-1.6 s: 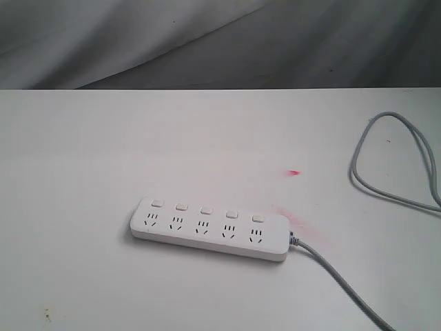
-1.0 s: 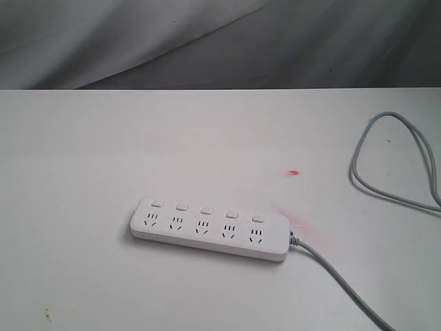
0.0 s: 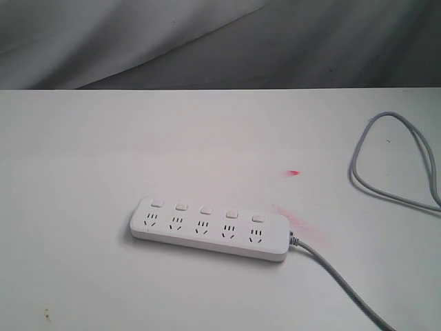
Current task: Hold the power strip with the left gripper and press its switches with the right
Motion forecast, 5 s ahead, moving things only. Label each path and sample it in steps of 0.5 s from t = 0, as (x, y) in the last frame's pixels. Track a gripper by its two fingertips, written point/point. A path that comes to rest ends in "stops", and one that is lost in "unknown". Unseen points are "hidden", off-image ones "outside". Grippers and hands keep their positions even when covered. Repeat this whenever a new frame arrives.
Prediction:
left gripper: outside outside outside (82, 173)/(99, 143) (96, 199)/(108, 166) (90, 224)/(106, 192) (111, 226)/(121, 182) (139, 236)/(144, 181) (146, 236)/(148, 182) (147, 234)/(147, 183) (148, 232)/(147, 183)

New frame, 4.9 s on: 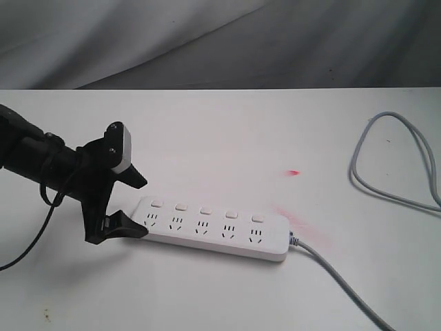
left gripper: (147, 232)/(147, 183) (149, 234)/(148, 186) (151, 237)/(150, 190) (153, 239)/(152, 194) (157, 240)/(156, 194) (158, 240)/(157, 195) stops

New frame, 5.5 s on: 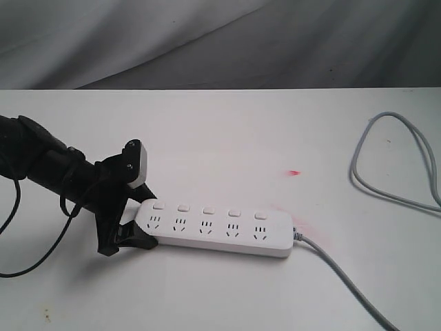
right gripper: outside outside (311, 141)/(310, 132) (200, 171)/(199, 167) (166, 188)/(165, 184) (155, 197)/(154, 194) (152, 200)/(151, 197) (149, 199)/(148, 195) (151, 201)/(150, 198) stops

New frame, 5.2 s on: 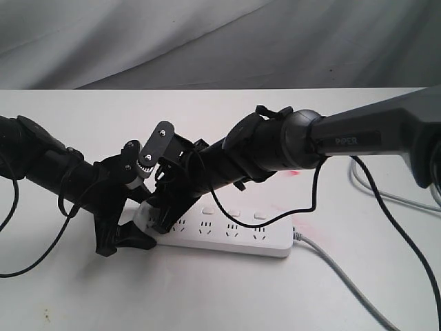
right gripper: (147, 203)/(147, 200) (147, 203)/(147, 200) (146, 204)/(145, 201) (147, 203)/(147, 200) (151, 200)/(150, 197) (153, 198)/(152, 195) (154, 194)/(153, 190) (164, 191)/(163, 187) (180, 196)/(179, 192) (178, 198)/(178, 195) (177, 201)/(177, 197)

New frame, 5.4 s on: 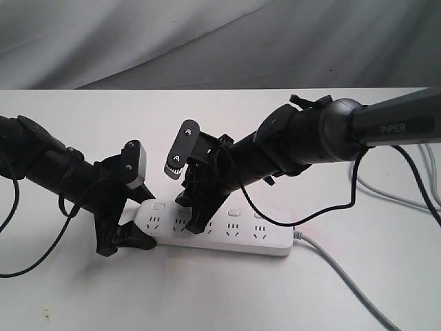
right gripper: (176, 203)/(176, 199) (174, 204)/(174, 201) (172, 206)/(172, 202) (172, 206)/(171, 203) (175, 206)/(174, 202) (180, 206)/(179, 203) (187, 203)/(187, 200) (197, 196)/(196, 193) (203, 198)/(202, 195) (202, 203)/(202, 200) (201, 206)/(200, 202)

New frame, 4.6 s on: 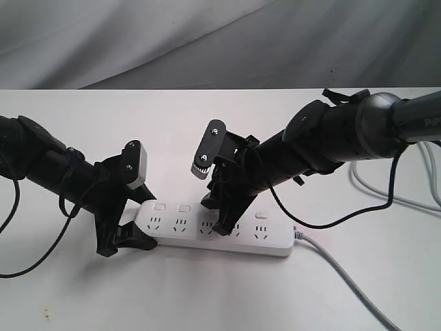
right gripper: (202, 204)/(201, 201) (201, 206)/(200, 203) (197, 208)/(196, 204) (197, 208)/(196, 204) (197, 208)/(196, 204) (198, 208)/(197, 205) (198, 208)/(198, 205) (200, 208)/(199, 205) (202, 195)/(202, 192) (212, 192)/(211, 189) (219, 198)/(218, 194)

